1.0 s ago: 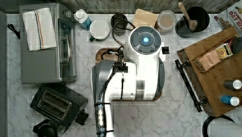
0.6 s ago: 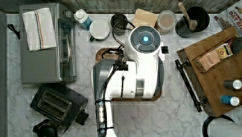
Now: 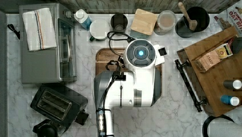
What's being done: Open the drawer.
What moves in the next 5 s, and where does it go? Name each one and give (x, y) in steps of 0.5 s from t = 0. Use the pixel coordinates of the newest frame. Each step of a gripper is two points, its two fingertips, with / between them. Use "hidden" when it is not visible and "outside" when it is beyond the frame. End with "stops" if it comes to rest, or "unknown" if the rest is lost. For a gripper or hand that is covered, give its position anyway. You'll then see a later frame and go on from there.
wooden drawer with black handle: (216, 72) (216, 72) (216, 72) (216, 72) (216, 72) (216, 72) (216, 72) (216, 72) (215, 72) (211, 74) (201, 79)
gripper: (145, 70)/(127, 62) (148, 72)/(130, 73) (158, 76)/(141, 80) (184, 80)/(167, 84) (199, 82)/(181, 87) (196, 81)/(180, 86) (194, 82)/(178, 87) (192, 84)/(177, 89) (190, 83)/(175, 89) (186, 85)/(171, 90) (172, 90)/(157, 94)

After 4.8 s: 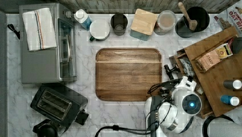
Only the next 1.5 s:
wooden drawer with black handle: (207, 76) (195, 83) (191, 85) (187, 87)
gripper: (179, 88)/(164, 91) (163, 94)/(149, 99) (156, 98)/(141, 101) (156, 98)/(141, 101)

